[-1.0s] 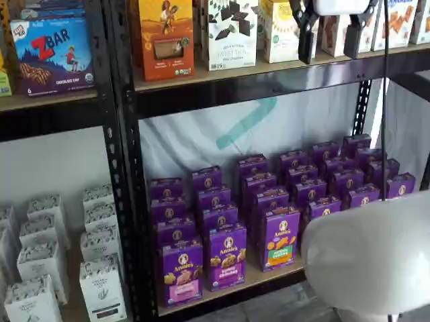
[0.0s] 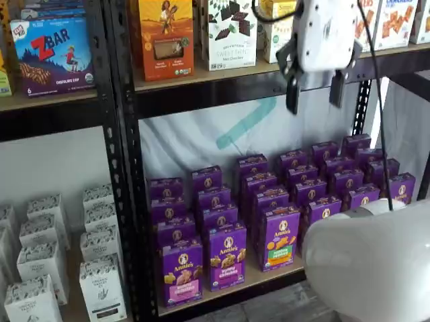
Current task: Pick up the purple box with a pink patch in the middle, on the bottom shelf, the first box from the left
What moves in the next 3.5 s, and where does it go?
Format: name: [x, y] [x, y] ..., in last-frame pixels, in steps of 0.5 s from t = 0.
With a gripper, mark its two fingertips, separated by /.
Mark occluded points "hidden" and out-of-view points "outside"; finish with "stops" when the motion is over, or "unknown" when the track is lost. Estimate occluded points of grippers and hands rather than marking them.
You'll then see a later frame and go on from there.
white gripper with black fingers: [293, 113]/[336, 107] [279, 159]/[319, 153] [265, 196]/[302, 190] [249, 224]/[285, 218] [240, 242]/[273, 236] [228, 247]/[261, 241] [216, 252]/[250, 246] [209, 256]/[243, 249]

